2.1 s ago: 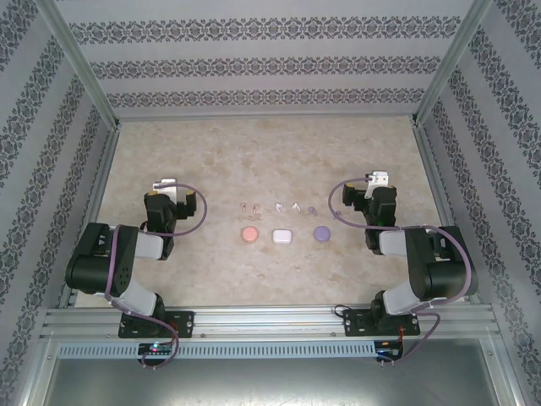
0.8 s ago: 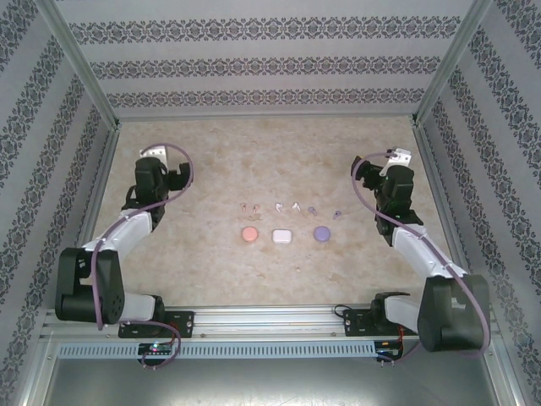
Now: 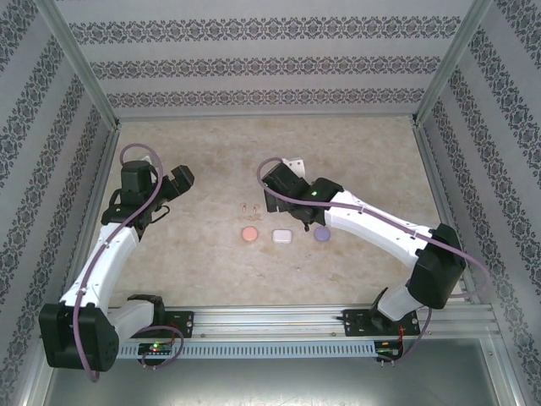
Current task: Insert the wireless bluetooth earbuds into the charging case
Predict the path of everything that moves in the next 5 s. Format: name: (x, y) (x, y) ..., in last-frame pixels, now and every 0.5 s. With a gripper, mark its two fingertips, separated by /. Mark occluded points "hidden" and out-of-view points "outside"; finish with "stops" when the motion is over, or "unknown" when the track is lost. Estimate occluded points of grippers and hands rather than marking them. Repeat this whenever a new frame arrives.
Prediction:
pink round charging case: (249, 234) (249, 234) (249, 234) (249, 234) (249, 234) (249, 234) (247, 232) (246, 216) (247, 196) (241, 195) (238, 196)
robot's left gripper: (163, 188)/(187, 174) (166, 195)/(189, 179) (169, 202)/(191, 185) (171, 202)/(193, 185) (173, 202)/(194, 185) (172, 206)/(193, 187) (169, 206)/(190, 187) (183, 205)/(200, 189) (203, 205)/(219, 196) (215, 203)/(227, 199) (224, 199)/(234, 196)
robot's right gripper: (277, 195)/(310, 190) (250, 222)/(277, 225) (241, 226)/(261, 234) (241, 229)/(260, 236) (244, 230)/(263, 237) (245, 231)/(261, 237) (246, 232)/(259, 236) (238, 211)/(250, 217) (244, 187)/(254, 197) (238, 188)/(247, 199) (234, 188)/(243, 199)

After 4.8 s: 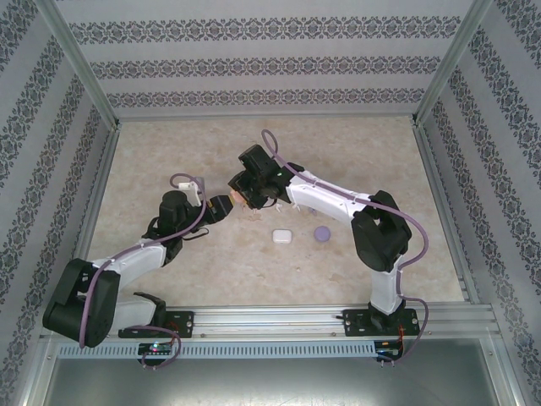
pink round charging case: (238, 196) (237, 195) (236, 195) (235, 194) (237, 189) (248, 185) (251, 185) (251, 185) (252, 183) stops
robot's left gripper: (223, 202)/(233, 199) (228, 198)/(236, 196) (231, 197)/(237, 196) (232, 196)/(235, 195) (236, 191)/(239, 190) (248, 183)/(251, 183) (250, 187)/(252, 187) (250, 188)/(252, 188) (251, 185)/(253, 186) stops
robot's right gripper: (235, 188)/(244, 198) (232, 189)/(241, 200) (229, 189)/(238, 199) (227, 187)/(238, 200) (252, 160)/(271, 176) (262, 179)/(276, 180) (254, 183)/(265, 182) (262, 184)/(272, 185) (266, 180)/(274, 181) (264, 179)/(269, 180) (261, 183)/(265, 184)

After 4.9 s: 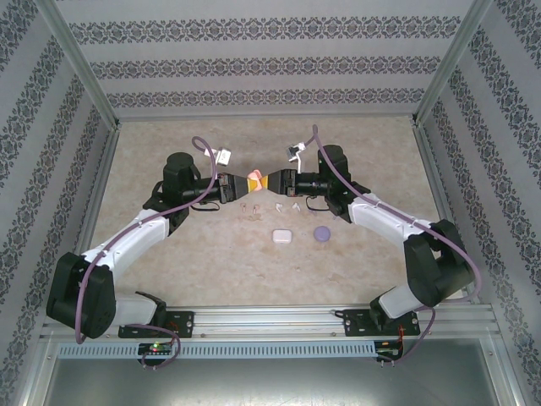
pink round charging case: (254, 180) (255, 180) (258, 178) (266, 175) (266, 179) (263, 184) (262, 185) (261, 182) (261, 183) (247, 173) (219, 153)
robot's left gripper: (254, 183)/(256, 184) (256, 183)/(257, 184) (250, 181)/(261, 183) (237, 160)/(257, 170) (247, 175)/(260, 183) (251, 183)/(260, 188) (254, 185)/(260, 188) (257, 185)/(260, 186) (259, 186)/(260, 186) (244, 178)/(246, 179) (221, 161)/(225, 162)
robot's right gripper: (261, 182)/(265, 183) (261, 182)/(262, 183) (262, 182)/(262, 182) (273, 174)/(273, 174) (275, 188)/(275, 188) (268, 186)/(269, 186) (265, 182)/(265, 182) (264, 181)/(264, 180) (263, 181)/(268, 178) (274, 174)/(287, 170) (259, 196)/(275, 196)

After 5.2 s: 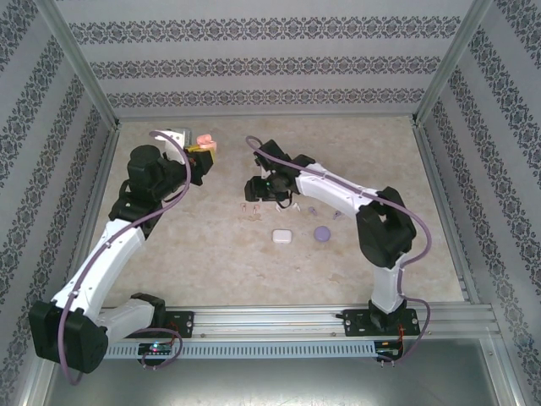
pink round charging case: (206, 144) (199, 141) (191, 137) (186, 134) (186, 135) (186, 136) (187, 136) (192, 141) (215, 159) (241, 160) (251, 158)
robot's left gripper: (207, 149)/(212, 150) (195, 141)/(199, 141) (189, 139)/(194, 139) (187, 139)/(192, 139) (188, 140)/(193, 140) (188, 140)/(193, 141) (188, 141)/(193, 141) (190, 146)/(195, 146) (214, 166)/(218, 167) (243, 164)/(247, 168) (256, 159)/(260, 163)
robot's right gripper: (251, 196)/(266, 196) (241, 199)/(254, 198) (239, 203)/(251, 201) (241, 206)/(251, 204) (240, 206)/(249, 205) (241, 205)/(247, 205) (242, 204)/(246, 203) (250, 180)/(254, 180) (273, 162)/(277, 162) (276, 143)/(281, 143) (265, 140)/(270, 139)

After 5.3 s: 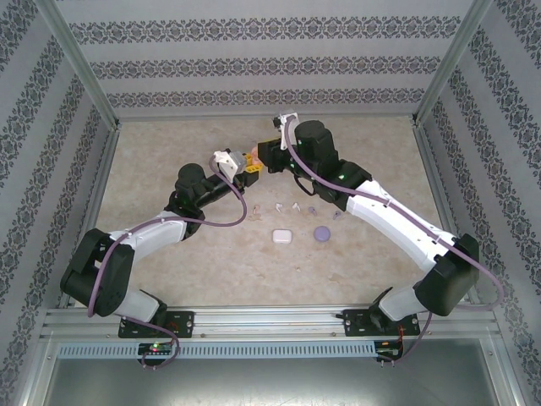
pink round charging case: (255, 157) (256, 156) (256, 156) (257, 156) (258, 155) (257, 153) (251, 151) (231, 147) (216, 143) (210, 142) (209, 141)
pink earbud: hidden hidden hidden hidden hidden hidden (254, 153) (234, 148) (218, 145) (213, 144) (212, 143)
robot's left gripper: (259, 159)/(262, 164) (260, 159)/(263, 163) (260, 158)/(263, 163) (260, 157)/(264, 162) (261, 158)/(264, 163) (260, 157)/(263, 161) (252, 155)/(256, 159) (231, 150)/(236, 154) (216, 148)/(221, 151) (211, 145)/(216, 148) (211, 145)/(216, 148)
robot's right gripper: (260, 145)/(264, 144) (259, 147)/(263, 145) (259, 146)/(262, 145) (260, 149)/(263, 148) (259, 153)/(261, 152) (251, 157)/(267, 150) (283, 138)/(303, 139) (270, 188)/(287, 192) (256, 199)/(270, 203) (254, 203)/(266, 206) (255, 205)/(264, 208)

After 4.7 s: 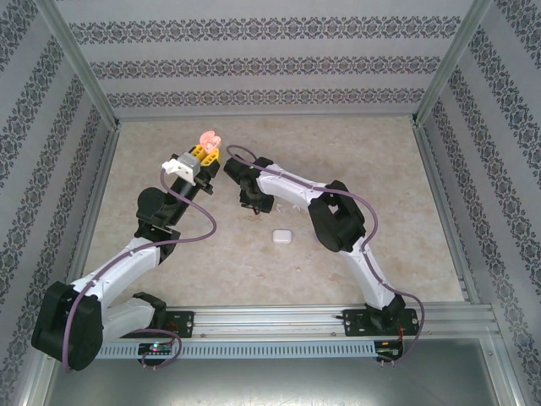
pink round charging case: (210, 141) (209, 141) (208, 140) (208, 140) (207, 140) (207, 140) (207, 140) (207, 141) (208, 142) (213, 146) (223, 151)
pink earbud: (212, 143) (212, 142) (211, 142) (210, 142) (210, 142) (210, 142) (210, 142) (210, 142) (210, 144) (216, 148) (226, 152)
robot's left gripper: (211, 145)/(216, 148) (210, 145)/(216, 148) (209, 144)/(214, 147) (209, 145)/(214, 148) (208, 144)/(214, 147) (209, 145)/(214, 147) (209, 145)/(214, 148) (208, 145)/(213, 148) (209, 146)/(214, 149) (212, 149)/(217, 153) (227, 155)/(231, 159)
robot's right gripper: (254, 205)/(265, 208) (255, 205)/(263, 208) (255, 206)/(262, 208) (256, 207)/(262, 208) (253, 206)/(262, 209) (254, 207)/(262, 209) (254, 208)/(261, 210) (256, 208)/(260, 209) (251, 200)/(256, 200) (259, 165)/(263, 166) (267, 136)/(271, 136)

